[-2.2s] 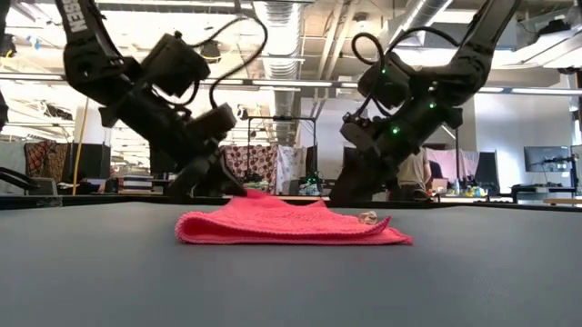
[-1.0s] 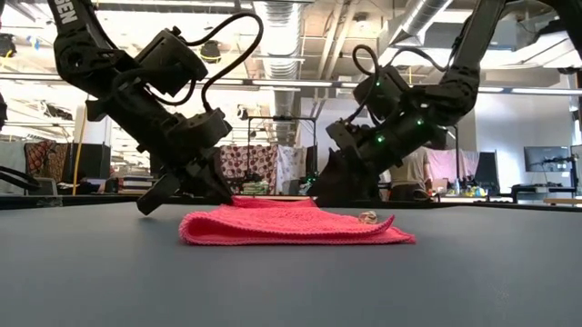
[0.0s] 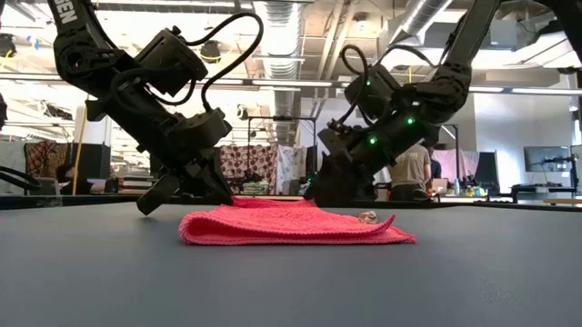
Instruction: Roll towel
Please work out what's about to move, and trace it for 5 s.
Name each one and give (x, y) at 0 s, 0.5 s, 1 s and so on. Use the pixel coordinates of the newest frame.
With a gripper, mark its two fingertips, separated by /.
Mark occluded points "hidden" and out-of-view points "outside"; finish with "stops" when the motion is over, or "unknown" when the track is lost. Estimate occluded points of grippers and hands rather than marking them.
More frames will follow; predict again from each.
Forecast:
pink towel: (284, 223) (276, 224) (275, 226) (274, 230) (267, 236) stops
robot's left gripper: (233, 199)/(233, 199) (230, 201)/(230, 201) (230, 201)/(230, 201) (225, 205)/(225, 205) (223, 203)/(223, 203) (216, 208)/(216, 208) (214, 209)/(214, 209) (212, 210)/(212, 210) (202, 202)/(195, 204) (219, 155)/(211, 152) (204, 210)/(206, 202)
robot's right gripper: (305, 195)/(314, 202) (300, 215)/(307, 218) (303, 211)/(303, 210) (308, 205)/(308, 205) (311, 209)/(312, 205) (296, 172)/(300, 173) (286, 192)/(287, 192) (290, 213)/(291, 213) (293, 223)/(294, 223) stops

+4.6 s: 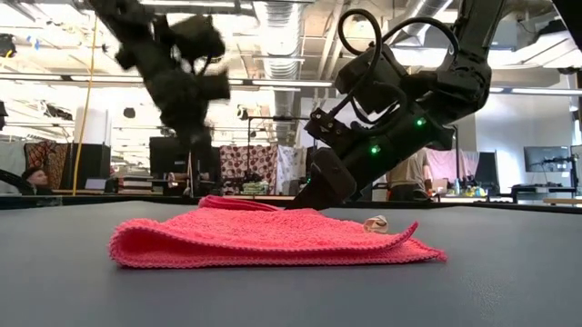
pink towel: (266, 237) (266, 237) (266, 237) (267, 238) (271, 239) (270, 237) (266, 235) (266, 235) (266, 235) (270, 233) (283, 229)
robot's left gripper: (217, 162)/(215, 158) (207, 212)/(210, 202) (209, 215)/(213, 202) (198, 223)/(198, 219) (206, 210)/(205, 210) (218, 188)/(218, 188) (214, 194)/(214, 194) stops
robot's right gripper: (293, 224)/(294, 224) (293, 224)/(293, 224) (293, 224)/(293, 224) (293, 224)/(293, 224) (293, 223)/(294, 222) (294, 216)/(295, 215) (296, 175)/(300, 180) (297, 200)/(301, 214) (300, 211)/(300, 212) (298, 208)/(298, 208) (305, 197)/(305, 196)

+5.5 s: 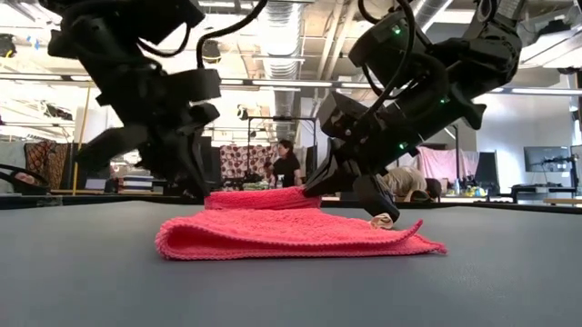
robot's left gripper: (207, 194)/(207, 194) (213, 174)/(211, 172) (227, 201)/(227, 204) (226, 205)/(225, 205) (215, 208)/(215, 208) (218, 222)/(218, 222) (221, 219)/(221, 219) (222, 214)/(222, 214) stops
robot's right gripper: (311, 202)/(311, 201) (312, 201)/(312, 200) (312, 202)/(312, 201) (313, 202)/(312, 201) (314, 205)/(314, 204) (319, 214)/(315, 206) (327, 166)/(323, 159) (312, 182)/(310, 188) (311, 206)/(309, 210) (308, 207)/(306, 208) (310, 216)/(309, 214)

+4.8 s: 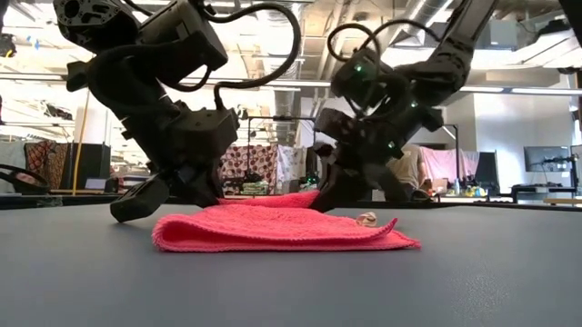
pink towel: (274, 225) (287, 226) (300, 226) (313, 226) (314, 227) (314, 227) (309, 227) (302, 225) (297, 223) (294, 225) (293, 226)
robot's left gripper: (223, 213)/(223, 213) (219, 213)/(219, 213) (221, 201)/(214, 208) (215, 182)/(213, 182) (225, 202)/(228, 197) (222, 229)/(222, 225) (224, 221)/(224, 221) (226, 201)/(226, 201) (228, 197)/(228, 197) (226, 198)/(226, 198) (220, 201)/(220, 201)
robot's right gripper: (308, 213)/(307, 212) (314, 217)/(313, 215) (324, 226)/(322, 225) (322, 225)/(321, 224) (321, 225)/(320, 223) (321, 224)/(319, 222) (326, 215)/(318, 204) (311, 160)/(311, 169) (301, 186)/(299, 202) (300, 202)/(298, 212) (296, 211)/(295, 211)

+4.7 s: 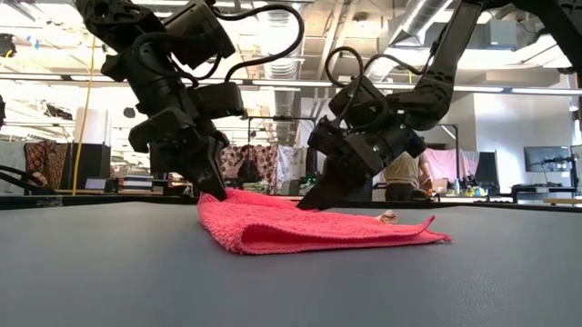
pink towel: (294, 225) (293, 226) (294, 217) (288, 218) (283, 219) (286, 222) (282, 222) stops
robot's left gripper: (225, 199)/(225, 199) (216, 203)/(216, 203) (220, 183)/(220, 183) (202, 202)/(202, 202) (193, 210)/(193, 210) (198, 209)/(198, 209) (186, 221)/(186, 221) (185, 225)/(185, 225) stops
robot's right gripper: (299, 207)/(296, 212) (293, 210)/(292, 209) (295, 204)/(294, 203) (299, 208)/(298, 206) (299, 207)/(298, 206) (308, 219)/(305, 215) (327, 200)/(315, 186) (290, 173)/(290, 176) (296, 168)/(296, 194) (281, 183)/(284, 211) (290, 205)/(291, 213)

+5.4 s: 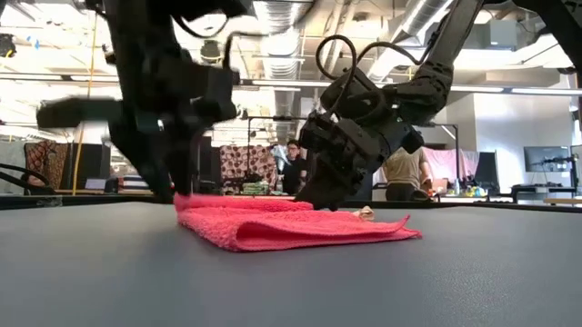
pink towel: (281, 224) (277, 222) (277, 222) (279, 222) (283, 223) (286, 220) (277, 212) (277, 213) (280, 215) (284, 217) (287, 216)
robot's left gripper: (187, 201)/(173, 206) (190, 164)/(187, 161) (190, 180)/(195, 167) (199, 212)/(205, 188) (193, 211)/(194, 203) (203, 205)/(203, 205) (207, 187)/(207, 187) (199, 206)/(199, 206) (201, 202)/(201, 202) (200, 206)/(200, 206) (202, 183)/(196, 187)
robot's right gripper: (296, 220)/(296, 220) (292, 217)/(292, 217) (291, 216)/(291, 216) (291, 216)/(291, 216) (291, 216)/(291, 216) (290, 216)/(289, 215) (291, 200)/(291, 199) (294, 194)/(294, 193) (308, 195)/(308, 194) (327, 222)/(326, 221) (334, 231)/(333, 230)

